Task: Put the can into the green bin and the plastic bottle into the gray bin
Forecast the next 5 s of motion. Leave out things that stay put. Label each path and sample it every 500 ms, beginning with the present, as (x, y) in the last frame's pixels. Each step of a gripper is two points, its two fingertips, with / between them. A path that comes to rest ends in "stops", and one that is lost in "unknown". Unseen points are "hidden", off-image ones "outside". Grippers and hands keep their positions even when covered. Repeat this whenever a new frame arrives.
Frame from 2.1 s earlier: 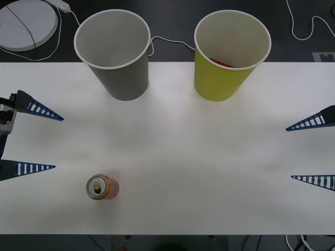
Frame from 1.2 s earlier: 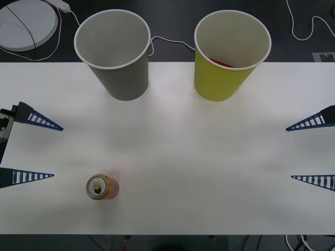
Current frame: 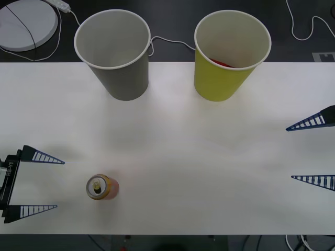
red and gold soda can: (103, 187) (103, 187) (103, 187) (103, 187) (103, 187) (103, 187) (103, 186) (99, 179) (88, 167) (77, 155) (65, 137)
robot's left gripper: (56, 206)/(64, 166) (61, 213)/(67, 174) (74, 213)/(77, 175) (90, 212)/(91, 174) (106, 207)/(104, 170) (116, 204)/(113, 168) (117, 196)/(115, 174) (117, 188)/(116, 180) (109, 180)/(108, 172) (90, 161)/(90, 153) (76, 141)/(76, 133)

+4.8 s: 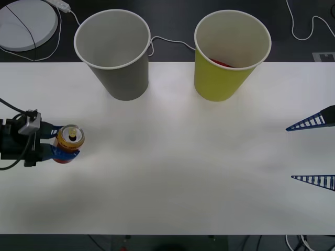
red and gold soda can: (69, 144) (60, 126) (77, 112) (103, 86) (134, 53) (177, 18) (221, 4) (240, 5) (240, 12) (231, 68) hidden
robot's left gripper: (81, 148)/(81, 140) (75, 130)/(74, 122) (95, 119)/(94, 110) (120, 95)/(118, 86) (150, 64)/(147, 55) (192, 27)/(188, 20) (236, 6)/outside (253, 8)/(246, 2) (257, 9)/outside (267, 14)/outside (226, 11)/outside

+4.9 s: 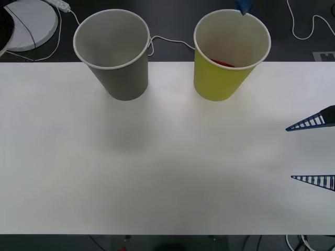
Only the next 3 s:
robot's left gripper: (242, 10)/outside (177, 19)/outside (124, 57)/(113, 23) (94, 96)/(89, 56) (77, 122)/(79, 79) (63, 146)/(70, 104) (58, 151)/(65, 110)

